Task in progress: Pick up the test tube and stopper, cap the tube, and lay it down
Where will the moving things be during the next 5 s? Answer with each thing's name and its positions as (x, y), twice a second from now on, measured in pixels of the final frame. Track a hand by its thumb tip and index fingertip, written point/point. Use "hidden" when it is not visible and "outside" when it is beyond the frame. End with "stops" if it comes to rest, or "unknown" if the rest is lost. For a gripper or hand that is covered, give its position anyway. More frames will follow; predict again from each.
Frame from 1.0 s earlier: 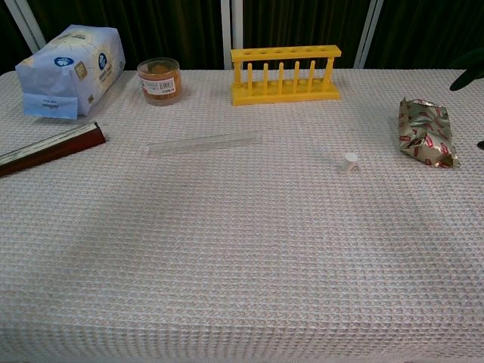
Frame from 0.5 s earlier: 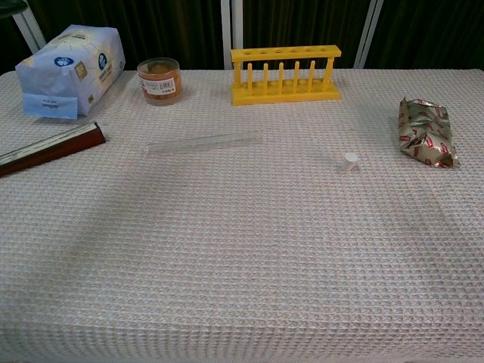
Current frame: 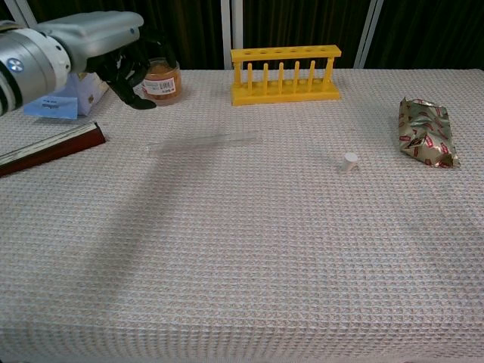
clear glass test tube: (204, 144) (204, 144) (204, 144) (204, 144) (205, 135) (212, 132) (211, 138) (213, 141) (212, 142) (209, 141) (200, 110)
small white stopper: (349, 162) (349, 162) (349, 162) (349, 162) (349, 162) (349, 162) (349, 162) (349, 162) (349, 162) (349, 160) (395, 70)
left robot hand: (155, 105)/(174, 67) (198, 147)/(207, 122) (201, 148)/(206, 130) (208, 146)/(212, 135) (211, 140)/(214, 129) (207, 139)/(213, 126) (206, 148)/(213, 135) (208, 151)/(215, 138) (206, 152)/(213, 139) (203, 150)/(210, 138) (198, 120)/(202, 108)
right robot hand: outside outside outside outside outside (461, 140)/(436, 98) (382, 158)/(368, 137) (362, 162)/(353, 148) (354, 165)/(347, 153) (352, 161)/(349, 150) (402, 72)/(396, 53)

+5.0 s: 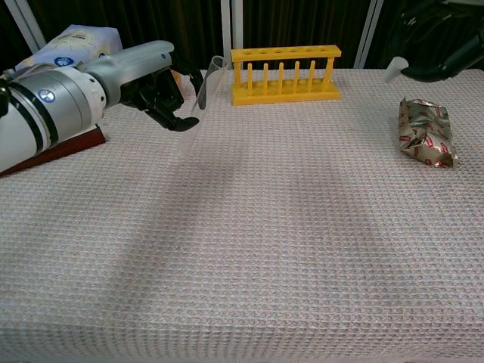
clear glass test tube: (200, 110) (239, 97) (259, 96) (271, 94) (272, 94) (271, 97) (267, 100) (261, 103) (220, 110) (204, 139) (201, 147)
small white stopper: (395, 70) (370, 1) (326, 11) (303, 19) (300, 23) (301, 34) (299, 42) (305, 60) (287, 121) (262, 149) (259, 154)
left robot hand: (198, 120)/(202, 108) (237, 111)/(240, 101) (258, 110)/(260, 98) (270, 108)/(272, 97) (271, 108)/(274, 96) (270, 109)/(273, 97) (267, 107)/(270, 96) (262, 110)/(266, 98) (230, 119)/(234, 107) (212, 144)/(215, 135) (209, 141)/(222, 122)
right robot hand: (402, 72)/(396, 53) outside (339, 6)/(328, 1) (312, 16)/(301, 3) (309, 21)/(298, 7) (310, 32)/(300, 17) (308, 40)/(298, 24) (311, 65)/(287, 21) (355, 33)/(339, 0) (436, 34)/(427, 0) (447, 46)/(442, 0)

